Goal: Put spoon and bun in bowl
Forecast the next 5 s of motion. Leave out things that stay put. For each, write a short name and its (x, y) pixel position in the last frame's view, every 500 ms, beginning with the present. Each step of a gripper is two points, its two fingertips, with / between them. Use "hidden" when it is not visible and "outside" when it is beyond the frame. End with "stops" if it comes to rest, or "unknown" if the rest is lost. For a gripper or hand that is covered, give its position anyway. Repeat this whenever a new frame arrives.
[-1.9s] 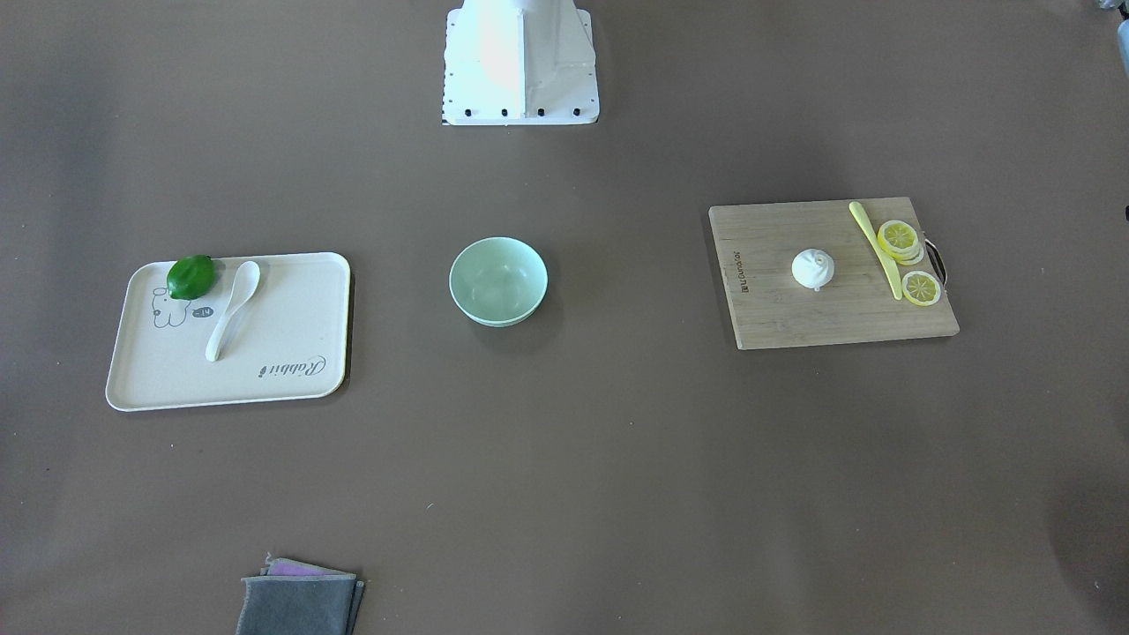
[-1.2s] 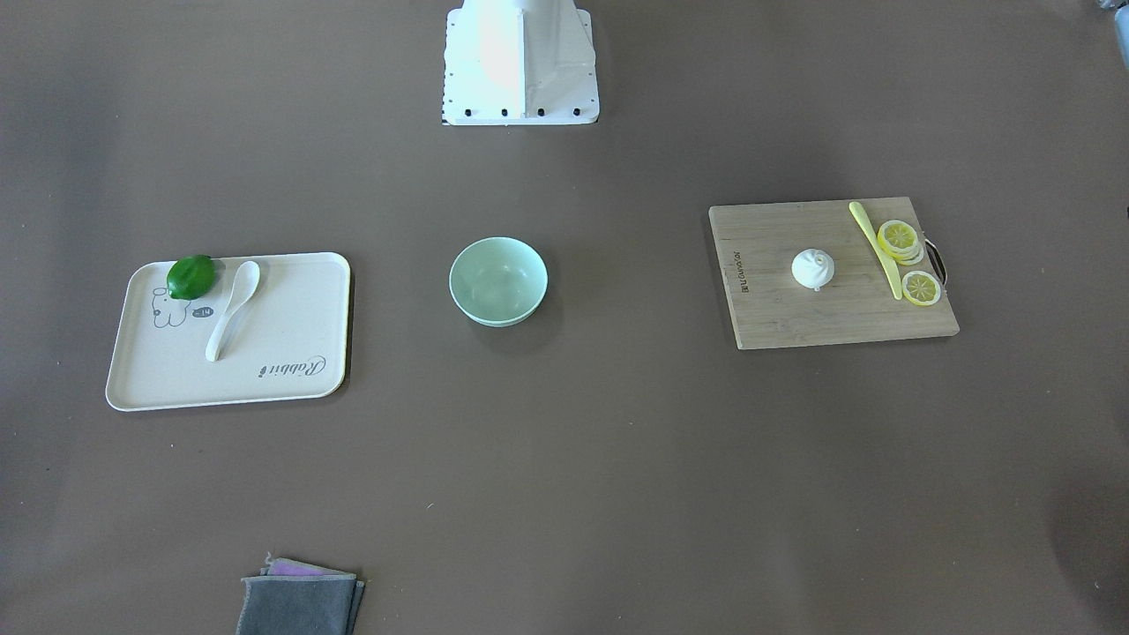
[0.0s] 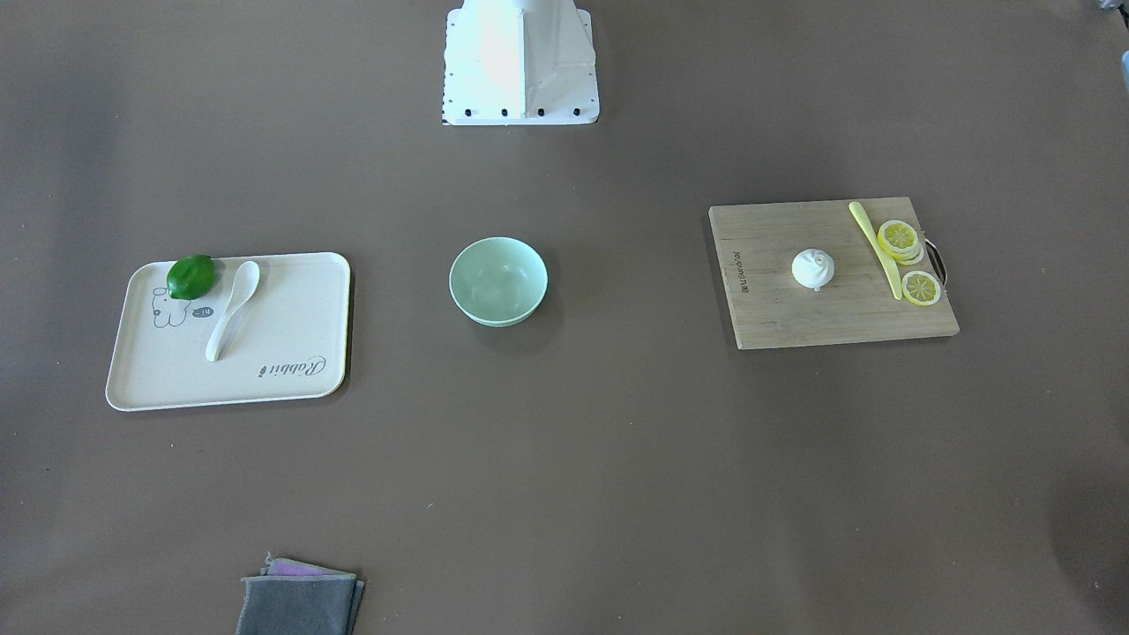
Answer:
white spoon: (233, 307) (233, 307) (233, 307) (233, 307) (233, 307) (233, 307) (233, 307) (251, 310) (306, 308) (414, 295) (476, 290)
robot's left gripper: outside outside/(1095, 293) outside/(1071, 296) outside/(1071, 294) outside/(1070, 294) outside/(1068, 294) outside/(1067, 293) outside/(1068, 293) outside/(1061, 293) outside/(1052, 294) (1125, 331)/(1047, 294)
robot's right gripper: outside outside (40, 236)/outside (168, 290)/(100, 282) (211, 314)/(172, 310) (238, 323)/(205, 318) (247, 322)/(222, 317) (246, 320)/(235, 318) (306, 324)/(296, 321) (433, 302)/(422, 297) (484, 296)/(473, 289)

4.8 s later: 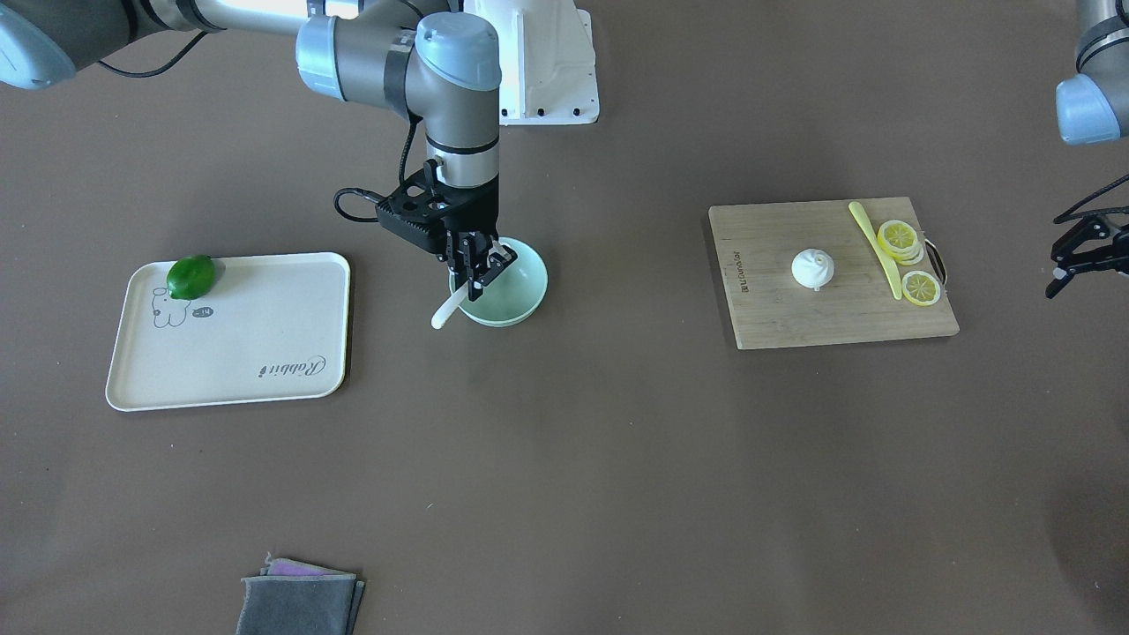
white bun: (812, 268) (812, 268) (812, 268) (812, 268) (812, 268) (811, 269) (809, 271) (807, 273) (756, 273) (672, 273) (585, 271)
robot's left gripper: (1126, 331)/(1048, 294) (1124, 332)/(1046, 294) (1096, 329)/(1021, 294) (939, 299)/(878, 268) (855, 289)/(797, 262) (838, 283)/(782, 260) (834, 276)/(783, 254) (811, 271)/(797, 265) (770, 264)/(763, 260) (638, 261)/(627, 254) (531, 251)/(518, 242)
robot's right gripper: (475, 297)/(465, 291) (498, 300)/(460, 279) (477, 307)/(419, 283) (342, 300)/(272, 284) (139, 278)/(56, 278) outside outside outside outside outside outside

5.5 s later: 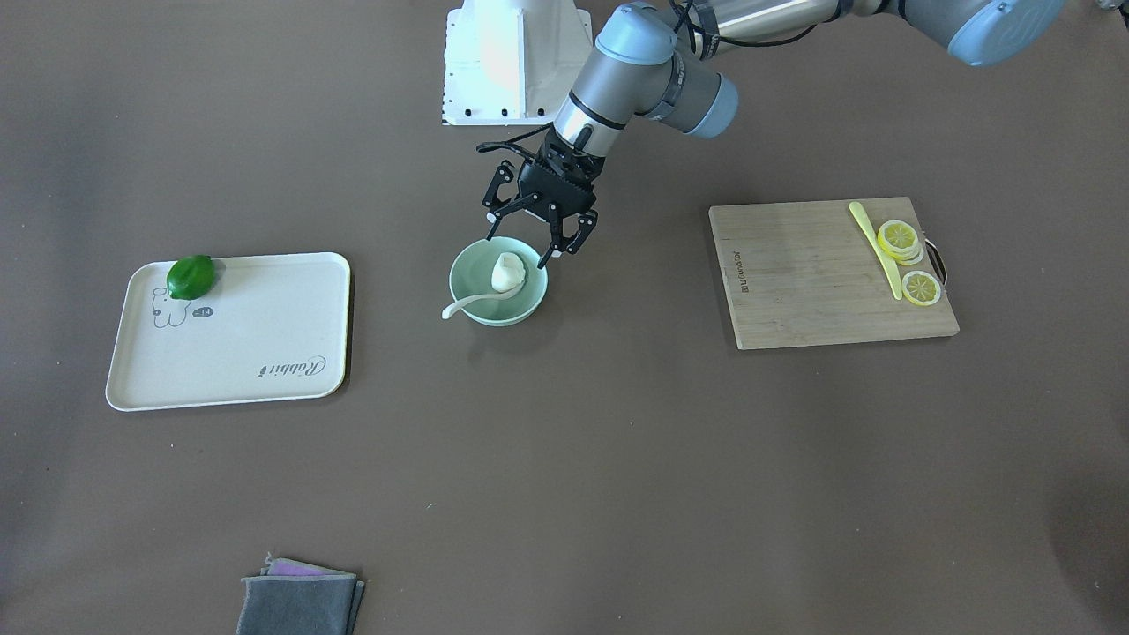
robot's left gripper: (531, 264)/(487, 240) (526, 258)/(468, 228) (615, 294)/(555, 267) (846, 330)/(778, 298) outside/(1083, 266) outside outside outside stops

